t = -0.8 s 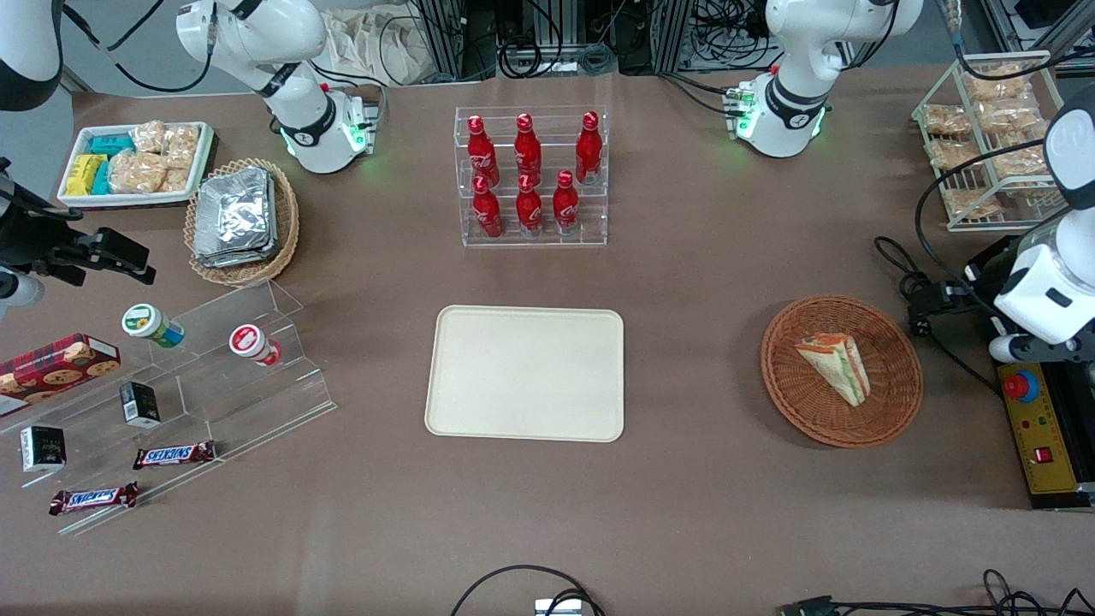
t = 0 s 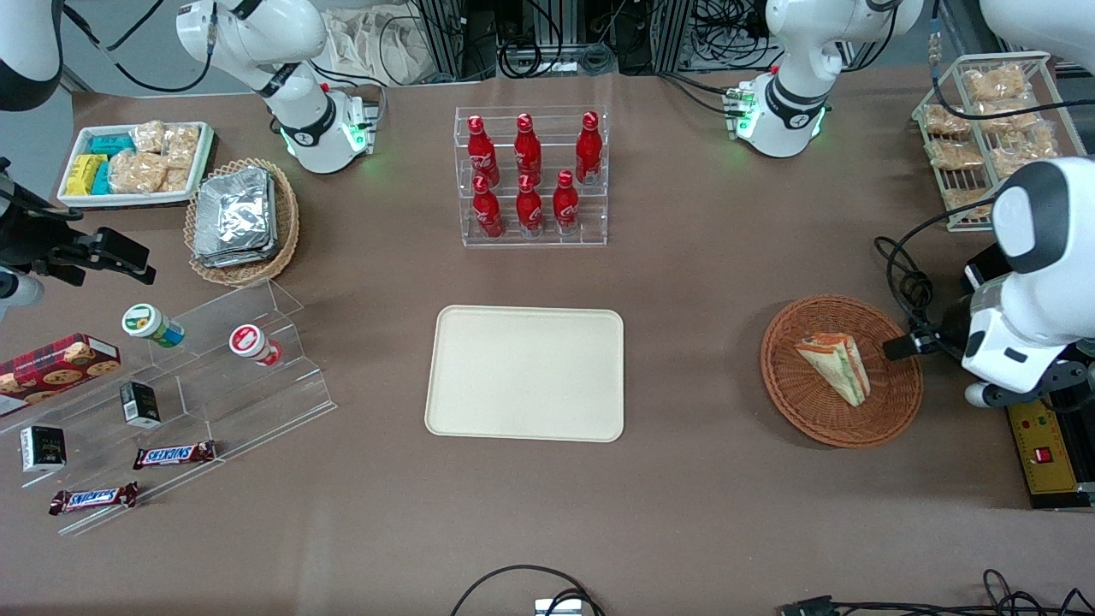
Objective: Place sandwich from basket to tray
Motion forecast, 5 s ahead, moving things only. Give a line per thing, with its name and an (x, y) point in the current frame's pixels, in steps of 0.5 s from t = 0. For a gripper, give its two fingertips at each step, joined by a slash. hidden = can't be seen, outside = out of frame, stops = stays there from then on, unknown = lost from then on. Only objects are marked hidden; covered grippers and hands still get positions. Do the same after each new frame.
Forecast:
wrapped triangular sandwich: (835, 366) (835, 366) (835, 366) (815, 360) (794, 353) (773, 346) (658, 369) (592, 376) stops
right gripper: (982, 380)/(1020, 380) (932, 372)/(967, 374) (882, 363)/(913, 368) (843, 361)/(874, 362) (805, 358)/(836, 357) (766, 356)/(797, 351) (646, 379)/(675, 378) (576, 386)/(607, 386) (633, 368)/(667, 367) (696, 347)/(734, 346) (760, 327)/(801, 325)

